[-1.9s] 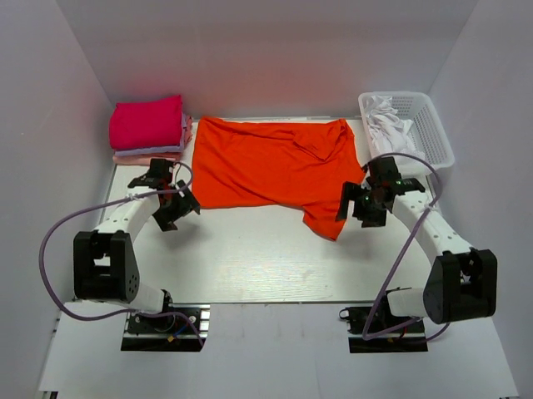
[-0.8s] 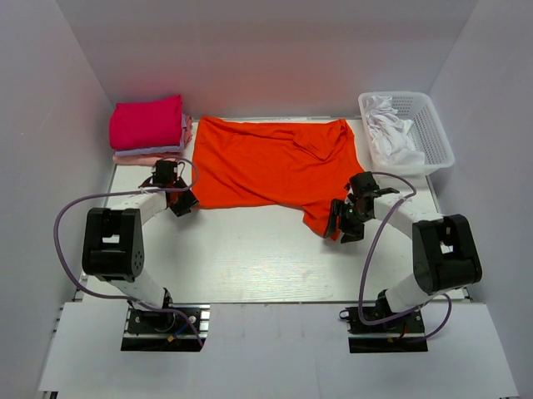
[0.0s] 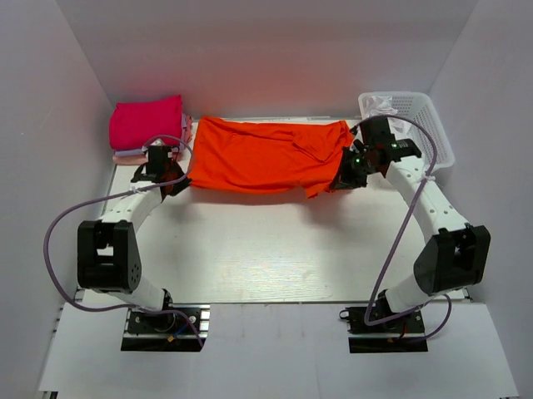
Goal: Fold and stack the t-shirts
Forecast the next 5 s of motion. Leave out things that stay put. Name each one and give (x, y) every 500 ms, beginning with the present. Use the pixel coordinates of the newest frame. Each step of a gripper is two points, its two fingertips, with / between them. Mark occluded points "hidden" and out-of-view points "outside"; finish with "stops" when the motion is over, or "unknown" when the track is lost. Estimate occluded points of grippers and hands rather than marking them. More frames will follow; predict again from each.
orange t-shirt: (270, 156) (280, 183) (281, 163) (279, 150) (277, 140) (282, 171) (288, 201) (289, 214) (283, 212) (278, 194) (278, 187)
robot's left gripper: (187, 184)/(187, 184) (185, 188)/(185, 188) (171, 121)/(171, 121) (144, 76)/(144, 76) (110, 73)/(110, 73) (76, 96)/(76, 96) (76, 136)/(76, 136) (91, 153)/(91, 153) (144, 156)/(144, 156) (163, 147)/(163, 147) (174, 136)/(174, 136)
robot's right gripper: (331, 188)/(331, 188) (346, 217)/(346, 217) (348, 146)/(348, 146) (378, 95)/(378, 95) (436, 64)/(436, 64) (498, 81)/(498, 81) (528, 132)/(528, 132) (520, 150)/(520, 150) (438, 131)/(438, 131) (406, 124)/(406, 124) (390, 120)/(390, 120)

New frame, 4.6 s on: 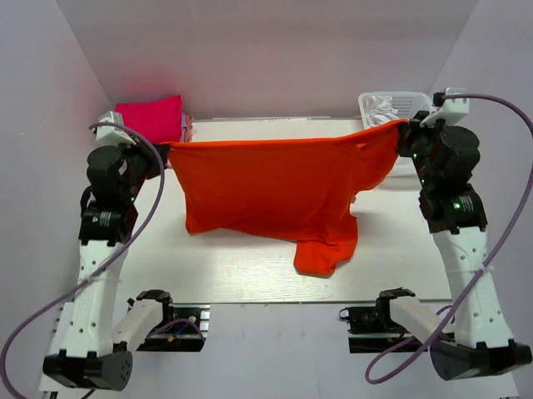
robot's left gripper: (165, 145)/(165, 145) (176, 134)/(176, 134) (184, 120)/(184, 120) (194, 122)/(194, 122) (190, 114)/(208, 106) (194, 117)/(214, 108) (186, 159)/(208, 150) (199, 197)/(219, 186) (197, 215)/(217, 203) (191, 213)/(212, 201) (199, 191)/(219, 180)
robot's right gripper: (402, 122)/(402, 122) (388, 119)/(388, 119) (376, 114)/(376, 114) (364, 121)/(364, 121) (348, 107)/(353, 108) (326, 106)/(349, 105) (316, 153)/(338, 154) (314, 206)/(336, 211) (330, 217)/(352, 224) (338, 205)/(361, 212) (326, 249)/(347, 256)

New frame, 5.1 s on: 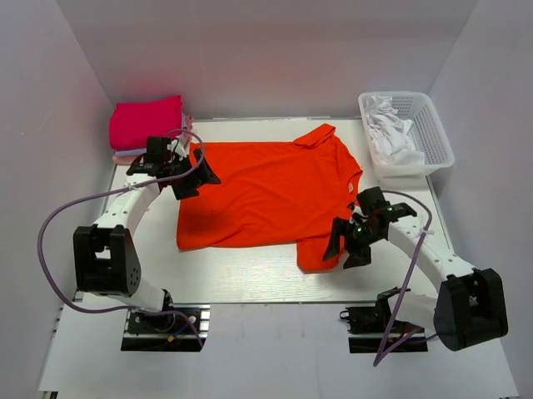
robot's left gripper: (199, 193)/(219, 182) (199, 195)/(219, 184) (199, 196)/(219, 187) (198, 192)/(218, 185) (174, 239)/(197, 223) (173, 251)/(192, 235) (184, 248)/(186, 246) (186, 248)/(186, 248) (170, 243)/(192, 225) (173, 249)/(191, 234) (174, 254)/(190, 240)
robot's right gripper: (324, 259)/(343, 266) (307, 230)/(325, 236) (312, 260)/(327, 274) (329, 234)/(353, 238) (315, 262)/(339, 250) (316, 274)/(339, 262) (317, 278)/(333, 270) (319, 281)/(331, 275) (310, 268)/(322, 261) (312, 275)/(322, 269) (313, 272)/(314, 271)

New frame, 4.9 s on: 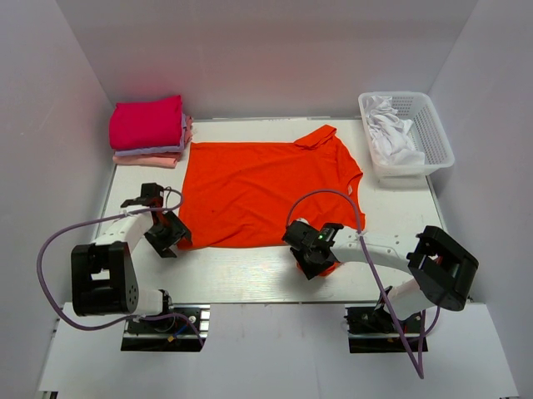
orange t-shirt: (274, 197) (274, 197) (274, 197) (275, 194) (275, 186) (274, 180) stops
robot's left gripper: (175, 255)/(190, 242) (174, 247)/(188, 234) (179, 251)/(185, 245) (181, 231)/(181, 231) (182, 197)/(182, 197) (184, 186)/(184, 186) (185, 174)/(185, 174) (179, 181)/(193, 164) (176, 174)/(194, 157) (194, 190)/(214, 176) (192, 198)/(212, 184)
robot's right gripper: (310, 274)/(319, 269) (314, 272)/(314, 272) (314, 272)/(314, 272) (315, 266)/(315, 266) (311, 220)/(311, 220) (321, 191)/(321, 191) (321, 177)/(321, 177) (321, 173)/(326, 170) (325, 174)/(347, 166) (326, 205)/(340, 201) (344, 199)/(344, 199)

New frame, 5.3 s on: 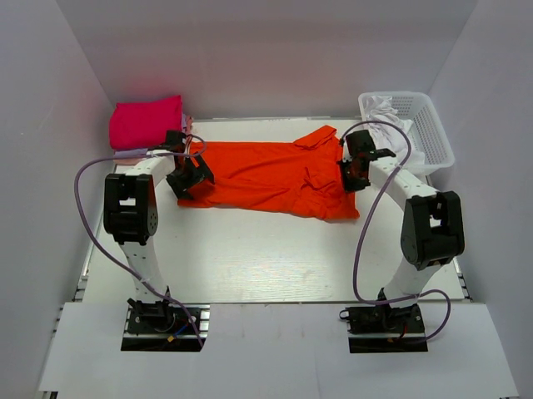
orange t-shirt: (273, 176) (272, 178) (271, 179) (270, 180) (272, 193) (273, 205) stops
robot's left gripper: (192, 198)/(211, 184) (188, 201)/(208, 188) (188, 202)/(208, 189) (188, 204)/(208, 191) (186, 216)/(207, 202) (175, 209)/(198, 195) (168, 175)/(187, 163) (177, 175)/(187, 169) (187, 176)/(187, 176) (189, 176)/(189, 176) (189, 169)/(189, 169)
robot's right gripper: (348, 191)/(348, 191) (358, 196)/(358, 196) (346, 182)/(365, 181) (320, 185)/(340, 186) (319, 203)/(334, 210) (331, 200)/(350, 208) (336, 147)/(358, 152) (321, 141)/(343, 142) (320, 142)/(343, 144) (320, 147)/(329, 148) (324, 148)/(330, 148)

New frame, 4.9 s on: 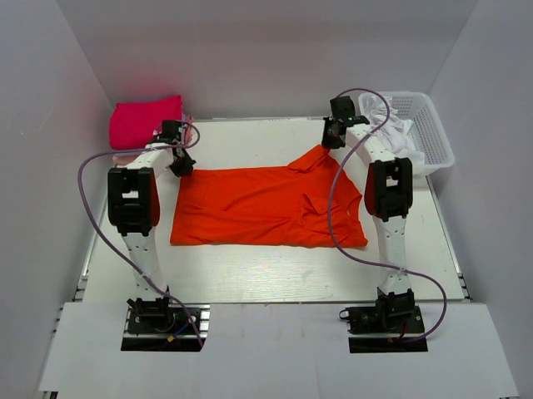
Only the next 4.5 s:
robot's left gripper: (189, 173)/(189, 173) (182, 147)/(182, 147) (178, 172)/(198, 159) (178, 179)/(195, 167) (183, 176)/(187, 173) (186, 173)/(186, 173) (186, 173)/(186, 173) (183, 167)/(183, 167) (180, 170)/(180, 170) (177, 175)/(177, 175)
robot's right gripper: (325, 147)/(326, 147) (322, 148)/(336, 150) (319, 152)/(329, 154) (320, 151)/(328, 153) (320, 152)/(328, 153) (325, 150)/(329, 151) (326, 149)/(326, 149) (336, 138)/(336, 138) (344, 168)/(344, 168) (345, 199)/(345, 199)

